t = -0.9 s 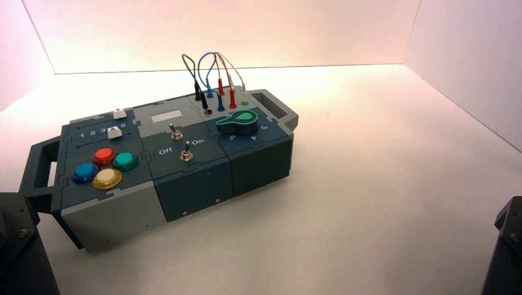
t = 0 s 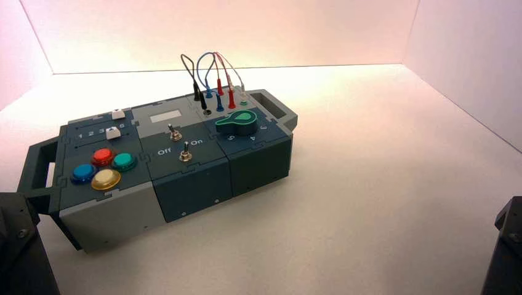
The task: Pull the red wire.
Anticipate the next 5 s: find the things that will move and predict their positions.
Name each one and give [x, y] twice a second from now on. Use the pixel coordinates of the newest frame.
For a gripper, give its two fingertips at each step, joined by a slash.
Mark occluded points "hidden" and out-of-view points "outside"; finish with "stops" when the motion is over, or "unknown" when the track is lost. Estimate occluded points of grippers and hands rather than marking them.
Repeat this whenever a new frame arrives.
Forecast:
red wire with plugs: [225, 82] [225, 82] [225, 82] [225, 82] [225, 82] [225, 82] [225, 82] [225, 83] [225, 84] [229, 84] [241, 81]
grey and dark blue control box: [166, 163] [166, 163] [166, 163] [166, 163] [166, 163] [166, 163] [166, 163] [166, 163] [166, 163] [170, 161] [186, 154]
robot's right gripper: outside [270, 43]/[307, 34] [223, 93]/[263, 76] [206, 96]/[244, 80] [220, 93]/[256, 78] [218, 93]/[254, 80] [213, 94]/[248, 82] [210, 94]/[243, 83] [219, 96]/[241, 88] [223, 97]/[245, 89] [245, 89]/[247, 88]

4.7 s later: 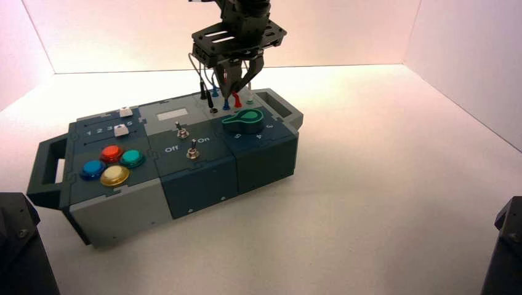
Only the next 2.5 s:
red wire with plugs: [231, 84] [248, 79] [263, 75] [263, 70] [265, 56] [265, 70]
grey and dark blue control box: [172, 161] [195, 150] [214, 142] stops
robot's right gripper: [228, 97]/[249, 88] [250, 86]/[252, 85] [265, 61]/[265, 60] [266, 55]/[267, 55] [263, 35]/[263, 35] [243, 48]/[286, 28]

